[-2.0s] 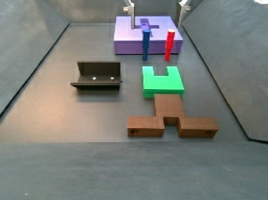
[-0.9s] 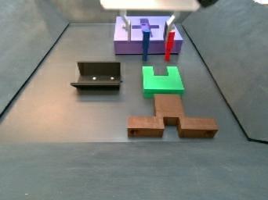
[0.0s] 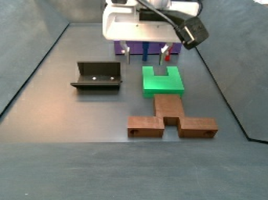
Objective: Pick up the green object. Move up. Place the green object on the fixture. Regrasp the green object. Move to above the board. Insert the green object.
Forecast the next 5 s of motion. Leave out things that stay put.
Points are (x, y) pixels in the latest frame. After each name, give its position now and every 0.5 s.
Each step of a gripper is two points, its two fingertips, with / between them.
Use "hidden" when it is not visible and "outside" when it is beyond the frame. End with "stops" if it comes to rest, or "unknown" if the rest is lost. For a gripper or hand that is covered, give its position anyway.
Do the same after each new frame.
green U-shaped block: (162, 82) (162, 82) (162, 82) (160, 82) (160, 81) (160, 80) (160, 80) (162, 65) (154, 62) (139, 59) (128, 54)
gripper: (128, 61)/(158, 63) (129, 72)/(157, 73) (130, 73)/(158, 74) (136, 76)/(153, 76) (138, 74)/(151, 75) (137, 74)/(149, 74) (138, 75)/(151, 75) (139, 59)/(152, 59) (128, 55)/(142, 56) (115, 47)/(129, 48) (104, 37)/(118, 38)

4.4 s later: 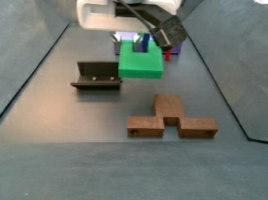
green U-shaped block: (141, 60) (130, 55) (119, 50) (110, 50) (101, 54) (98, 60) (100, 67) stops
gripper: (118, 49)/(131, 50) (107, 39)/(121, 39) (97, 34)/(112, 35) (87, 33)/(102, 33) (79, 39)/(94, 40) (77, 45)/(91, 46) (80, 54)/(94, 54) (68, 43)/(99, 44) (58, 34)/(91, 34) (54, 37)/(88, 35) (53, 37)/(88, 36)

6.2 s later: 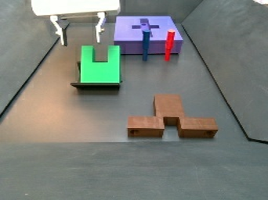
green U-shaped block: (100, 66) (100, 66) (100, 66) (100, 66) (100, 64) (99, 61) (99, 59) (99, 56) (93, 22) (89, 1) hidden
gripper: (64, 44)/(97, 43) (65, 51)/(97, 49) (70, 60)/(99, 57) (72, 62)/(101, 58) (73, 63)/(102, 59) (80, 61)/(93, 59) (80, 59)/(93, 57) (79, 55)/(92, 53) (71, 26)/(86, 24) outside outside

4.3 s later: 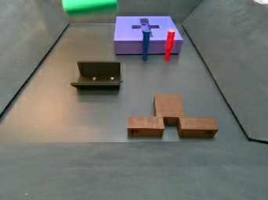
green U-shaped block: (89, 1) hidden hidden hidden hidden hidden (145, 3) (146, 8) (146, 13) (147, 15) (147, 17)
gripper: outside outside outside outside outside outside outside (129, 8)/(139, 9) (130, 8)/(140, 8) (131, 9)/(141, 9) (131, 12)/(141, 12)

